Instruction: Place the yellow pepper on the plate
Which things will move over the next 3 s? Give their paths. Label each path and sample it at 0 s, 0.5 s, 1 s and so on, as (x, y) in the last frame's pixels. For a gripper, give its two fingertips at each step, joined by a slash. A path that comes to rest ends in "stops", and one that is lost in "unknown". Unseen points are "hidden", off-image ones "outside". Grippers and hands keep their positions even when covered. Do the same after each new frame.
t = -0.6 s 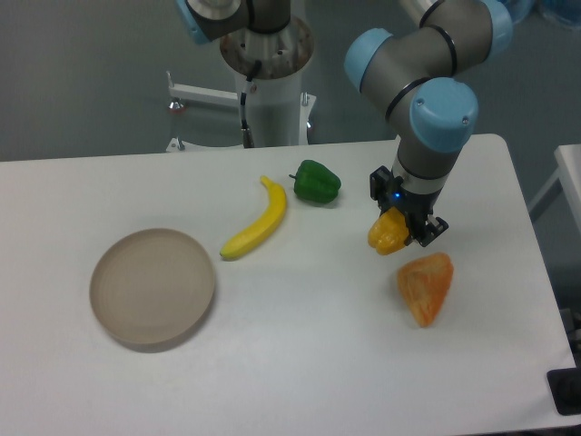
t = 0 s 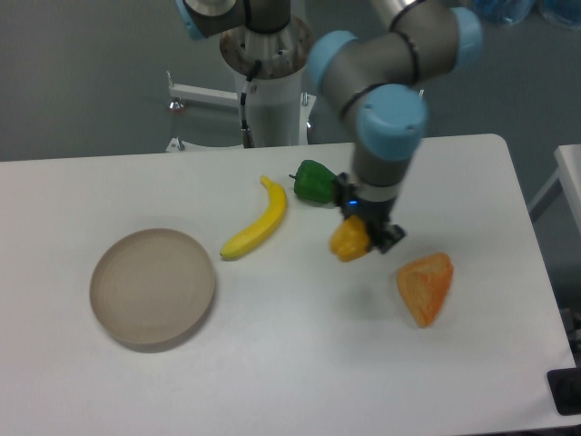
yellow pepper: (352, 239) (260, 252) (168, 265) (152, 277) stops
gripper: (369, 242)/(361, 233) (241, 242)/(233, 233) (164, 260)/(157, 251) (161, 288)/(136, 253) (212, 271)/(178, 238) (348, 244)/(311, 211) (402, 243)/(368, 206)

